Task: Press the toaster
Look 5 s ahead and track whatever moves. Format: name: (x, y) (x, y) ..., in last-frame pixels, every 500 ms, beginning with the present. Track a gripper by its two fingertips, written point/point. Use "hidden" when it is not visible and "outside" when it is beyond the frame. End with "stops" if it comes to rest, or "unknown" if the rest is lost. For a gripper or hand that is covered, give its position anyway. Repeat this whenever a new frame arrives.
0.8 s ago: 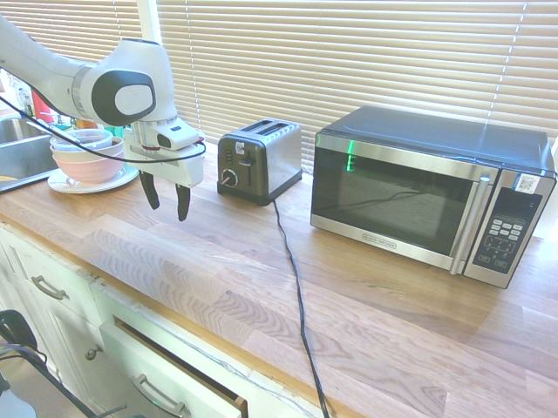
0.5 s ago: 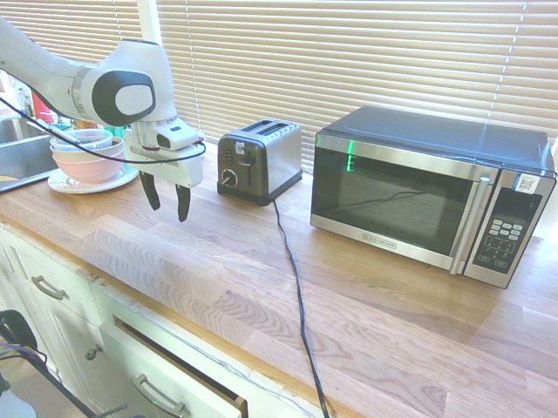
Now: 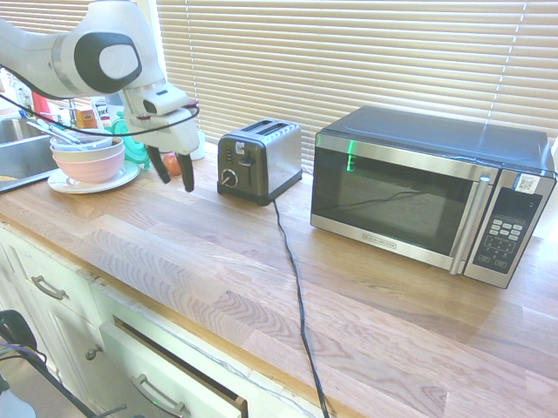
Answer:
gripper: (190, 188)/(168, 180) (237, 156)/(217, 151) (247, 159)/(228, 155) (248, 152)/(229, 148) (249, 155)/(231, 150) (247, 154)/(232, 150) (249, 159)/(240, 157) (245, 157)/(244, 156) (252, 158)/(252, 158) (252, 158)/(252, 158) (249, 161)/(249, 161)

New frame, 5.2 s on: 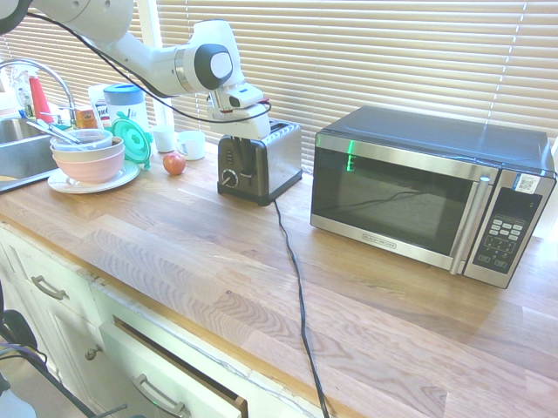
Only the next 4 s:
gripper: (248, 166)/(248, 166) (247, 174)/(247, 174) (245, 174)/(245, 174) (248, 155)/(248, 155) (212, 166)/(212, 166) (198, 191)/(198, 191) (196, 200)/(196, 200) (193, 204)/(192, 204) (195, 204)/(188, 200)

